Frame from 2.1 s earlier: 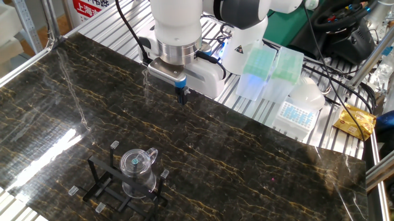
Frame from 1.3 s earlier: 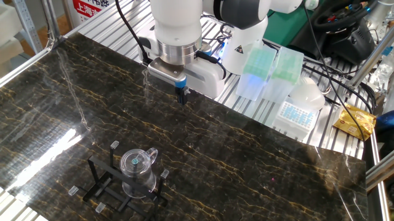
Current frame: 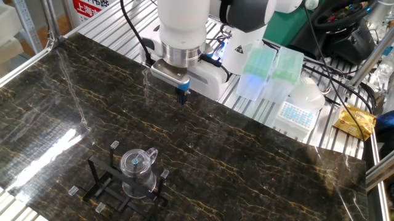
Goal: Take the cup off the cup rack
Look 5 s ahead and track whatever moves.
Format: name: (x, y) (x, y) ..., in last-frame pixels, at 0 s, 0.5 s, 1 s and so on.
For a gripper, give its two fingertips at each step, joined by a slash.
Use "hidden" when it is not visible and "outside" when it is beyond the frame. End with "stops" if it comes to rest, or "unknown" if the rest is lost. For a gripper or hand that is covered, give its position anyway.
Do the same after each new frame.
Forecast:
gripper: (182, 102)/(182, 102) (181, 105)/(181, 105) (180, 109)/(180, 109) (177, 111)/(177, 111) (175, 112)/(175, 112) (174, 112)/(174, 112) (176, 112)/(176, 112) (177, 112)/(177, 112) stops

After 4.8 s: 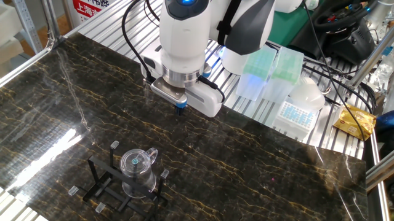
gripper: (179, 113)/(179, 113) (180, 113)/(180, 113) (180, 113)/(180, 113) (180, 114)/(180, 114) (180, 114)/(180, 114) (180, 114)/(180, 114) (180, 115)/(180, 115) (180, 117)/(180, 117) (177, 118)/(177, 118) (175, 119)/(175, 119) (175, 121)/(175, 121)

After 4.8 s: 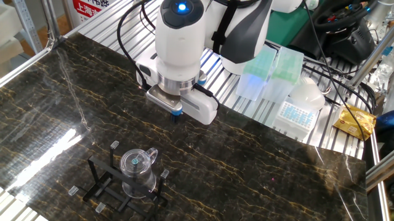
gripper: (175, 121)/(175, 121) (174, 121)/(174, 121) (174, 121)/(174, 121) (174, 121)/(174, 121) (172, 124)/(172, 124) (170, 125)/(170, 125) (165, 128)/(165, 128) (165, 128)/(165, 128) (165, 128)/(165, 128) (163, 131)/(163, 131) (163, 131)/(163, 131)

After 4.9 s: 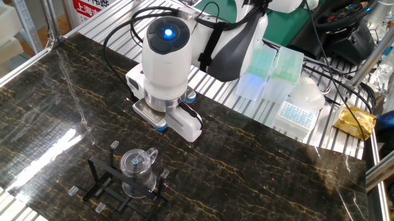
gripper: (163, 131)/(163, 131) (164, 132)/(164, 132) (163, 132)/(163, 132) (160, 137)/(160, 137) (156, 140)/(156, 140) (154, 148)/(154, 148) (153, 149)/(153, 149) (152, 149)/(152, 149) (152, 149)/(152, 149) (152, 149)/(152, 149) (140, 142)/(165, 158)

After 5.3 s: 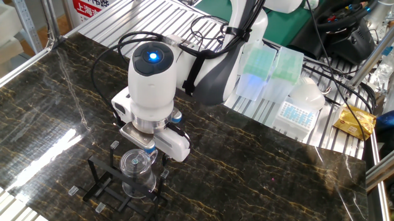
gripper: (139, 146)/(163, 163) (139, 148)/(163, 165) (138, 150)/(161, 167) (135, 152)/(159, 168) (134, 153)/(158, 169) (134, 153)/(158, 170) (134, 154)/(158, 170) (134, 154)/(158, 170) (134, 154)/(158, 170) (134, 154)/(158, 170) (143, 160)/(148, 164)

